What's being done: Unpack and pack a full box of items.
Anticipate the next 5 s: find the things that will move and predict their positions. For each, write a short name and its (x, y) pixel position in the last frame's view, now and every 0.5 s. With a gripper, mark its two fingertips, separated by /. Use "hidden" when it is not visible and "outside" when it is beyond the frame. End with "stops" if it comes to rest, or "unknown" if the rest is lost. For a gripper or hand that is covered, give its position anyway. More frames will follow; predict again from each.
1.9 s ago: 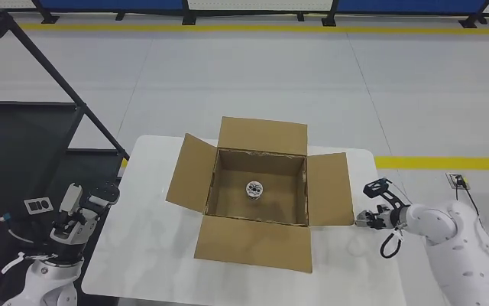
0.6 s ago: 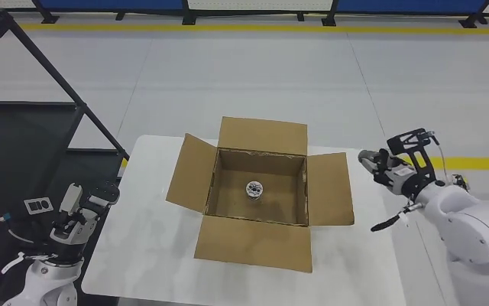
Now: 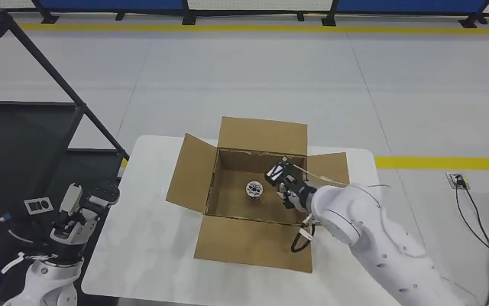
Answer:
robot's left gripper: (111, 184)/(72, 187) (111, 184)/(72, 187) (111, 184)/(72, 187) (111, 184)/(72, 187) (111, 184)/(72, 187) (107, 182)/(72, 183) (157, 179)/(167, 169) (186, 183)/(195, 178) (222, 193)/(237, 192) (222, 190)/(235, 186) (226, 194)/(241, 187)
robot's right gripper: (280, 191)/(286, 184) (271, 196)/(276, 191) (273, 196)/(278, 192) (259, 200)/(286, 176) (269, 204)/(300, 174) (278, 203)/(309, 174) (338, 169)/(356, 171) (336, 186)/(350, 194) (306, 179)/(312, 180) (295, 178)/(301, 181) (277, 179)/(290, 184)

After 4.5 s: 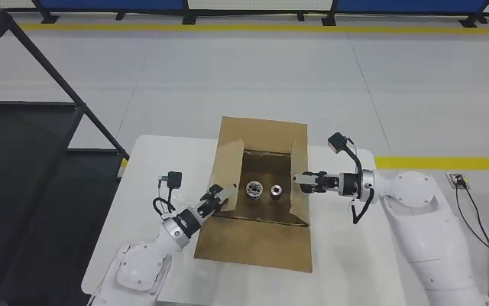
robot's left gripper: (222, 190)/(235, 186) (226, 194)/(241, 187) (230, 195)/(247, 185) (231, 196)/(249, 183) (224, 185)/(234, 175) (190, 182)/(194, 174) (187, 196)/(188, 183) (189, 236)/(191, 224) (201, 243)/(204, 232) (201, 243)/(204, 232) (205, 241)/(203, 228)
robot's right gripper: (295, 178)/(301, 181) (277, 179)/(290, 184) (268, 186)/(283, 186) (266, 183)/(284, 185) (275, 165)/(286, 170) (279, 157)/(291, 165) (292, 120)/(305, 134) (300, 119)/(315, 138) (298, 122)/(309, 142) (298, 122)/(309, 142) (292, 126)/(303, 146)

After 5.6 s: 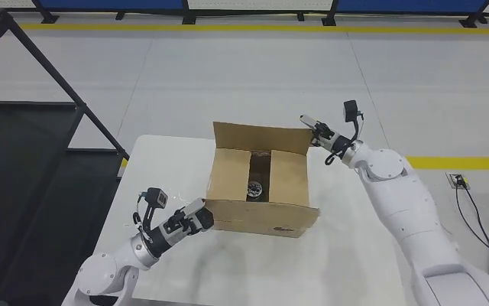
brown cardboard box: (260, 182) (259, 189) stops
robot's left gripper: (210, 214)/(201, 199) (217, 199)/(217, 184) (223, 193)/(227, 177) (229, 189)/(237, 175) (229, 182)/(234, 167) (155, 173)/(136, 153) (150, 186)/(133, 165) (147, 197)/(177, 201) (147, 198)/(182, 206) (169, 195)/(202, 215) (179, 194)/(211, 217)
robot's right gripper: (302, 115)/(307, 135) (301, 114)/(305, 136) (289, 133)/(294, 163) (277, 143)/(287, 177) (276, 153)/(287, 182) (274, 164)/(286, 181) stops

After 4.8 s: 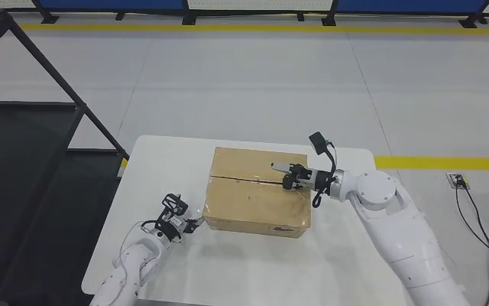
clear tape strip: (184, 201) (182, 200) (181, 199) (180, 198) (180, 198) (180, 198) (181, 191) (188, 177) (232, 177) (244, 179) (246, 179)
robot's left gripper: (177, 195)/(208, 218) (176, 190)/(210, 210) (173, 185)/(209, 197) (167, 185)/(204, 196) (174, 188)/(208, 205) (177, 181)/(213, 195) (152, 175)/(192, 175) (133, 171)/(176, 163) (121, 173)/(167, 163) (119, 166)/(166, 155) (112, 162)/(161, 150)

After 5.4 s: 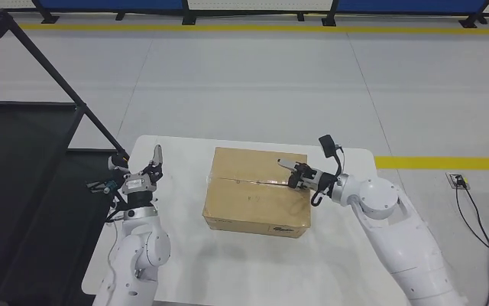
robot's left gripper: (113, 157)/(163, 146) (116, 151)/(166, 142) (136, 141)/(189, 140) (168, 136)/(222, 148) (199, 141)/(249, 161) (218, 143)/(266, 167) (230, 146)/(276, 173) (243, 143)/(287, 174) (220, 127)/(276, 154) (90, 148)/(154, 156) (165, 160)/(207, 187)
robot's right gripper: (279, 159)/(292, 178) (278, 159)/(291, 178) (282, 157)/(294, 176) (292, 155)/(301, 175) (300, 157)/(307, 177) (309, 158)/(314, 179) (313, 159)/(316, 180) (319, 160)/(320, 182) (323, 160)/(323, 180) (295, 171)/(301, 181) (289, 171)/(297, 178)

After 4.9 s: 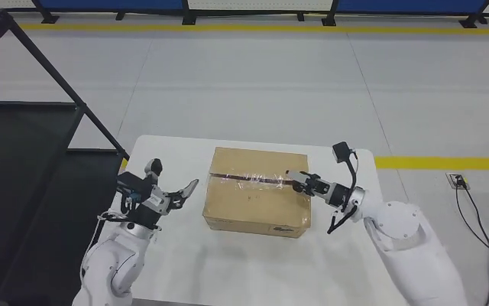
robot's left gripper: (155, 159)/(200, 183) (156, 157)/(200, 182) (156, 159)/(201, 181) (147, 157)/(193, 178) (151, 157)/(196, 178) (152, 157)/(197, 178) (143, 160)/(188, 179) (145, 159)/(190, 179) (146, 159)/(191, 179) (147, 159)/(192, 178) (140, 163)/(184, 180)
robot's right gripper: (287, 172)/(295, 179) (297, 164)/(303, 175) (266, 193)/(281, 196) (261, 185)/(277, 191) (268, 185)/(282, 190) (275, 176)/(283, 183) (254, 170)/(273, 174) (259, 168)/(284, 170) (279, 163)/(304, 169) (286, 159)/(304, 167) (237, 172)/(262, 168)

